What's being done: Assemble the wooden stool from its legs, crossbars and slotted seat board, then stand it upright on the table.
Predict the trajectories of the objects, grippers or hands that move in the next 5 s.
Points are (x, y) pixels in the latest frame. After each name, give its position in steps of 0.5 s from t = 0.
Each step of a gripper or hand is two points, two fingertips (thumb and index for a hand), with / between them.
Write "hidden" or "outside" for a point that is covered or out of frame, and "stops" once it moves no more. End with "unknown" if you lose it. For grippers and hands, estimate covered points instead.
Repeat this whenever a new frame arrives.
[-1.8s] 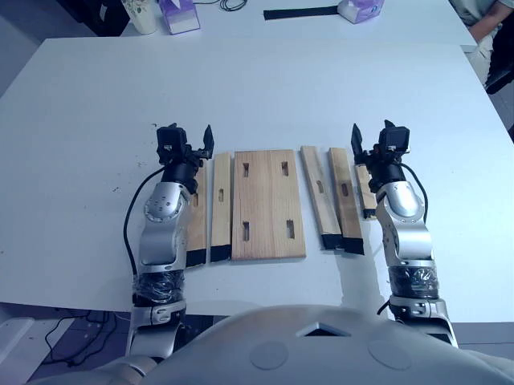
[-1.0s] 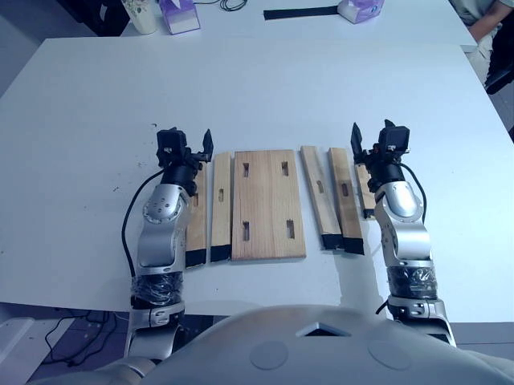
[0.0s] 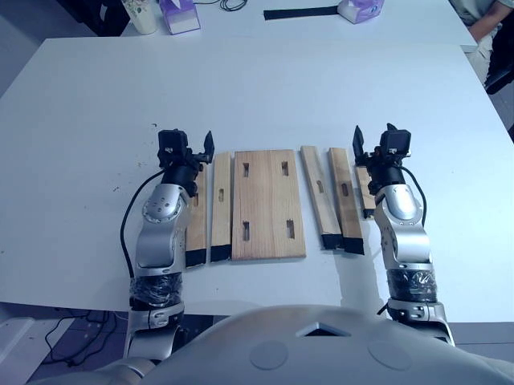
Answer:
short wooden crossbar with two taped ends: (169, 209) (169, 209) (169, 209) (169, 209) (169, 209) (169, 209) (162, 207) (154, 204) (156, 123) (258, 119) (321, 122)
left gripper: (176, 129)/(210, 131) (176, 130)/(210, 131) (174, 130)/(208, 131) (166, 147)/(200, 149) (154, 183)/(185, 190) (149, 203)/(179, 211) (148, 207)/(170, 211) (144, 208)/(159, 208) (145, 128)/(164, 128) (241, 126)/(255, 139) (300, 129)/(311, 151)
right gripper: (357, 125)/(388, 123) (357, 125)/(388, 123) (356, 125)/(387, 123) (363, 133)/(394, 133) (381, 150)/(413, 155) (391, 157)/(423, 164) (391, 154)/(424, 161) (391, 148)/(424, 154) (401, 129)/(437, 132) (364, 124)/(374, 106) (337, 127)/(332, 99)
human hand: outside outside outside outside outside (460, 12)/(465, 23) (452, 6)/(456, 13) (474, 2)/(462, 11) (446, 5)/(441, 6) outside outside

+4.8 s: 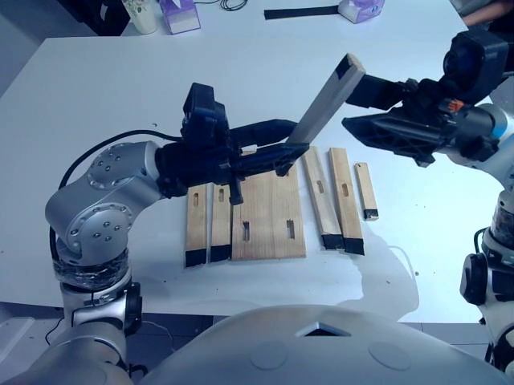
short wooden crossbar with two taped ends: (320, 116) (324, 130) (328, 144) (337, 141) (359, 155) (365, 174) (362, 182) (360, 190) (354, 185) stops
slotted wooden leg with black tape: (345, 201) (345, 201) (345, 201) (345, 201) (345, 201) (347, 204) (349, 210) (351, 217) (346, 211) stops
left gripper: (298, 124)/(310, 146) (302, 136)/(312, 157) (306, 148)/(315, 169) (293, 138)/(303, 159) (266, 127)/(280, 145) (264, 126)/(280, 143) (267, 128)/(282, 145) (270, 129)/(285, 148) (268, 129)/(282, 147) stops
right gripper: (341, 121)/(336, 91) (330, 136)/(325, 111) (319, 152)/(315, 131) (322, 148)/(321, 129) (347, 163)/(346, 146) (353, 186)/(352, 171) (350, 198)/(348, 184) (346, 211)/(344, 197) (343, 191)/(345, 168) (331, 146)/(338, 116) (324, 157)/(330, 123)

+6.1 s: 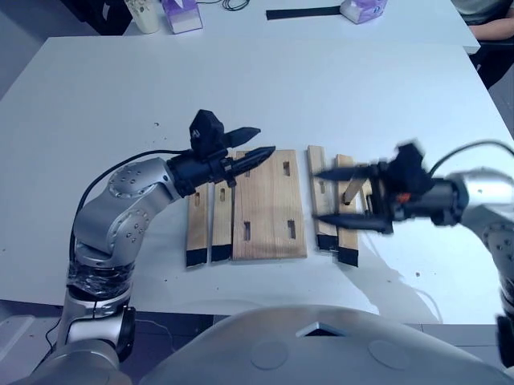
short wooden crossbar with two taped ends: (355, 184) (351, 183) (351, 182) (352, 182) (352, 182) (361, 179) (352, 180) (358, 133) (364, 87) (369, 40) (357, 63)
slotted wooden leg with black tape: (322, 197) (319, 197) (319, 197) (320, 197) (320, 197) (321, 197) (306, 203) stops
slotted wooden leg with black tape: (346, 209) (344, 209) (344, 205) (345, 206) (345, 206) (349, 203) (343, 197) (323, 163) (303, 129) (283, 95) (268, 121)
left gripper: (261, 130)/(276, 147) (260, 126)/(275, 144) (259, 134)/(275, 152) (252, 146)/(269, 161) (248, 146)/(267, 160) (251, 148)/(269, 161) (252, 146)/(271, 160) (259, 132)/(275, 150) (267, 119)/(280, 140) (274, 105)/(285, 131) (289, 107)/(297, 140)
right gripper: (312, 217)/(313, 175) (337, 257)/(337, 226) (347, 252)/(346, 224) (345, 225)/(357, 200) (341, 223)/(359, 206) (345, 222)/(364, 207) (349, 216)/(365, 204) (345, 192)/(357, 176) (340, 169)/(349, 148) (336, 146)/(341, 120) (323, 168)/(326, 140)

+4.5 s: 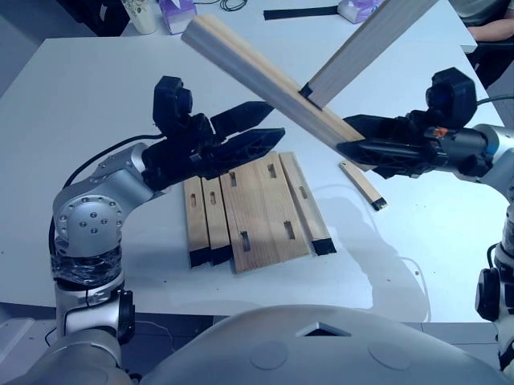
short wooden crossbar with two taped ends: (369, 40) (357, 63) (356, 80) (353, 80) (280, 151) (264, 215) (264, 214) (272, 224) (279, 211) (271, 197) (271, 197)
slotted wooden seat board: (261, 211) (261, 211) (261, 211) (261, 211) (261, 211) (261, 211) (260, 212) (265, 207) (275, 201) (271, 188) (271, 188)
slotted wooden leg with black tape: (283, 95) (268, 121) (271, 130) (271, 129) (201, 163) (197, 212) (202, 216) (212, 225) (222, 208) (214, 195) (213, 196)
left gripper: (274, 105)/(285, 131) (289, 107)/(297, 140) (288, 131)/(303, 150) (287, 129)/(302, 148) (228, 166)/(239, 191) (213, 212)/(223, 237) (218, 213)/(226, 237) (232, 214)/(233, 243) (239, 202)/(242, 228) (225, 184)/(228, 213) (185, 192)/(204, 210)
right gripper: (336, 146)/(341, 120) (323, 168)/(326, 140) (320, 176)/(323, 148) (320, 196)/(331, 156) (349, 193)/(353, 168) (345, 201)/(352, 177) (345, 201)/(353, 176) (342, 204)/(350, 179) (338, 203)/(345, 178) (337, 202)/(345, 178) (346, 211)/(356, 189)

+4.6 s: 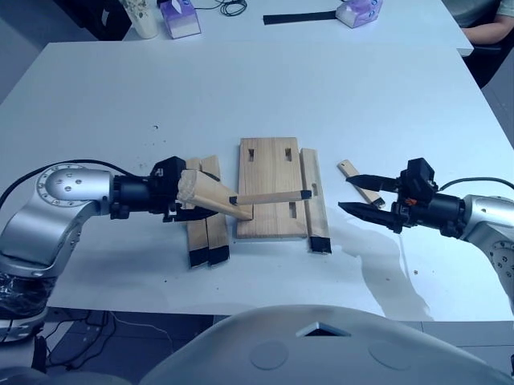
slotted wooden leg with black tape: (196, 211) (196, 211) (194, 209) (169, 187) (169, 187) (167, 147) (164, 83) (227, 21) (294, 44) (312, 67) (316, 74)
left gripper: (220, 179)/(219, 212) (177, 196)/(200, 210) (176, 225)/(201, 235) (145, 184)/(170, 195) (157, 193)/(181, 202) (153, 162)/(176, 166) (149, 106)/(172, 108) (197, 49)/(224, 72) (244, 76)/(265, 112) (255, 101)/(271, 138) (257, 108)/(272, 144)
right gripper: (337, 204)/(345, 180) (348, 213)/(359, 191) (346, 213)/(358, 190) (342, 214)/(355, 193) (342, 210)/(355, 188) (346, 203)/(358, 181) (356, 176)/(368, 153) (369, 92)/(367, 62) (344, 78)/(335, 47) (317, 113)/(297, 50) (307, 119)/(290, 60)

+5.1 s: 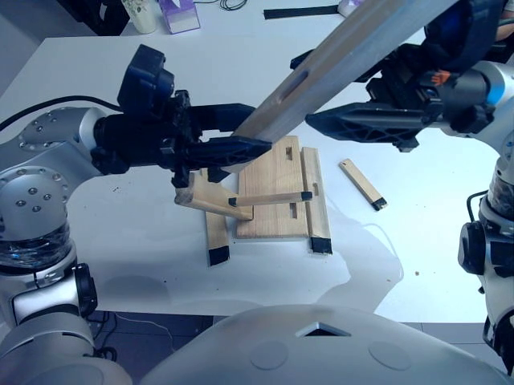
slotted wooden leg with black tape: (316, 75) (320, 79) (356, 71) (370, 95) (350, 167) (342, 190) (339, 194) (337, 189) (331, 186) (325, 183) (322, 180)
left gripper: (257, 109)/(272, 145) (260, 112)/(275, 149) (216, 57)/(235, 81) (191, 66)/(212, 85) (197, 170)/(213, 197) (209, 198)/(222, 225) (221, 199)/(233, 223) (226, 200)/(238, 222) (233, 198)/(242, 224) (236, 195)/(243, 222) (235, 193)/(244, 218)
right gripper: (305, 119)/(290, 63) (302, 105)/(295, 70) (330, 96)/(330, 63) (342, 118)/(346, 87) (331, 185)/(332, 158) (323, 208)/(322, 181) (320, 212)/(317, 185) (318, 209)/(314, 183) (313, 207)/(308, 182) (308, 204)/(303, 180) (306, 201)/(302, 177)

